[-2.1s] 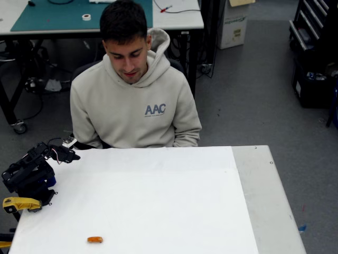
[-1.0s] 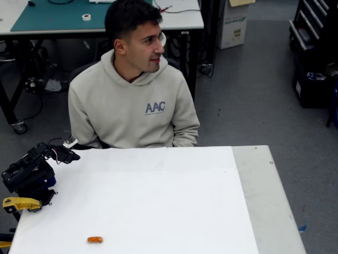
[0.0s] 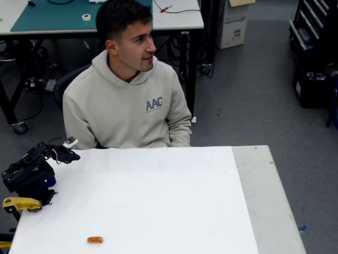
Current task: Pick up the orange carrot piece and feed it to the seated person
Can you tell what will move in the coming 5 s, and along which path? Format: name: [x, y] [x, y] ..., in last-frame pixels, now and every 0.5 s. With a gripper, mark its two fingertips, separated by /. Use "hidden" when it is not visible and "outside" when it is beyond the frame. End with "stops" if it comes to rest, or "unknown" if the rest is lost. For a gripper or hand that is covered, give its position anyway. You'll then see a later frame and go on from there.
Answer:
gripper: [81, 158]/[81, 158] [80, 158]/[80, 158] [80, 158]/[80, 158] [81, 158]/[81, 158] [81, 157]/[81, 157] [96, 159]/[96, 159] [108, 179]/[108, 179] [110, 201]/[110, 201] [101, 223]/[101, 223] [94, 232]/[94, 232] [94, 232]/[94, 232]

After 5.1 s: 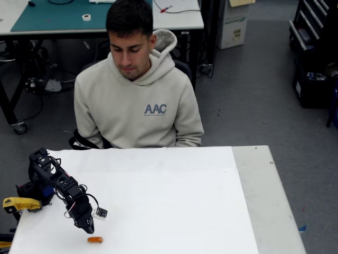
orange carrot piece: [95, 240] [95, 240] [95, 240] [95, 239] [96, 237] [110, 227] [137, 190] [143, 138] [138, 111] [130, 93] [124, 82]
gripper: [94, 233]/[94, 233] [95, 233]/[92, 240] [95, 234]/[92, 242] [95, 236]/[92, 244] [95, 237]/[94, 239] [109, 228]/[108, 231] [140, 191]/[140, 192] [145, 136]/[145, 136] [141, 109]/[141, 109] [133, 95]/[133, 93] [125, 79]/[125, 77]

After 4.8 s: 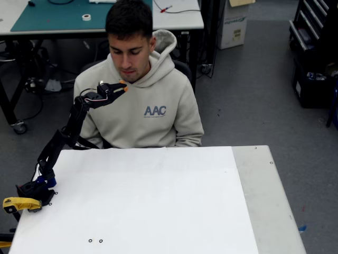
orange carrot piece: [124, 86] [124, 77] [124, 77] [124, 78] [125, 77] [128, 76] stops
gripper: [128, 88]/[128, 86] [129, 79]/[128, 77] [129, 79]/[128, 77] [130, 80]/[129, 78] [128, 78]/[128, 75] [131, 80]/[128, 70] [140, 91]/[137, 82] [140, 91]/[140, 89] [144, 96]/[144, 96] [141, 103]/[141, 103] [112, 99]/[112, 99]

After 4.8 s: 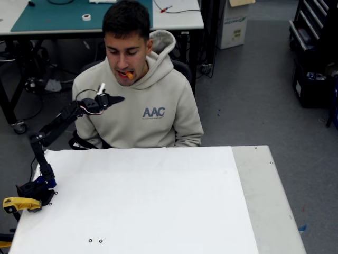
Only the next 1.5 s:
gripper: [123, 97]/[123, 97] [101, 112]/[101, 112] [91, 140]/[91, 140] [80, 154]/[80, 154]

